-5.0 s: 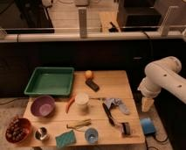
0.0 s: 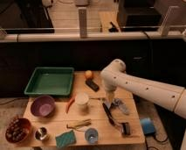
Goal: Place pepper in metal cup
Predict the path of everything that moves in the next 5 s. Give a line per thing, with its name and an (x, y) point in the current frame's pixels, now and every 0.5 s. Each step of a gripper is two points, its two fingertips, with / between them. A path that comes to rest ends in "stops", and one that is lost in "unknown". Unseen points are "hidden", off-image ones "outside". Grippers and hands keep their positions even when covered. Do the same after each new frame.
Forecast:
robot's right gripper: (109, 100)/(102, 83) (106, 100)/(100, 83) (105, 99)/(99, 82) (103, 99)/(98, 82) (104, 98)/(99, 82) (104, 98)/(99, 82) (105, 98)/(101, 82) (103, 97)/(97, 80) (96, 96)/(87, 78) (83, 98)/(70, 82) (74, 99)/(58, 86)

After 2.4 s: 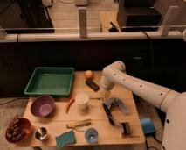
robot's right gripper: (104, 98)/(99, 82) (104, 98)/(100, 82) (103, 97)/(98, 81) (99, 95)/(91, 78) (85, 98)/(73, 82) (75, 99)/(60, 86) (71, 100)/(56, 87) (71, 101)/(54, 91) (72, 103)/(55, 95) (74, 104)/(58, 97) (73, 103)/(62, 98)

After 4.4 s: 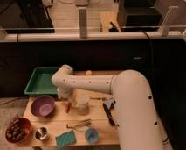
robot's right gripper: (74, 104)/(58, 97) (74, 103)/(60, 98) (72, 103)/(64, 100) (73, 103)/(64, 100) (70, 100)/(68, 99) (71, 100)/(67, 99) (71, 99)/(68, 97) (70, 98)/(69, 97) stops

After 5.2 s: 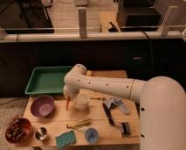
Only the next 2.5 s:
red chili pepper: (68, 102) (57, 107) (50, 113) (42, 120) (41, 126) (44, 128)
robot's right gripper: (67, 99)/(66, 98) (56, 103)/(55, 102) (49, 109)/(47, 109) (37, 117)/(35, 117) (36, 123)/(34, 124) (40, 125)/(38, 126)

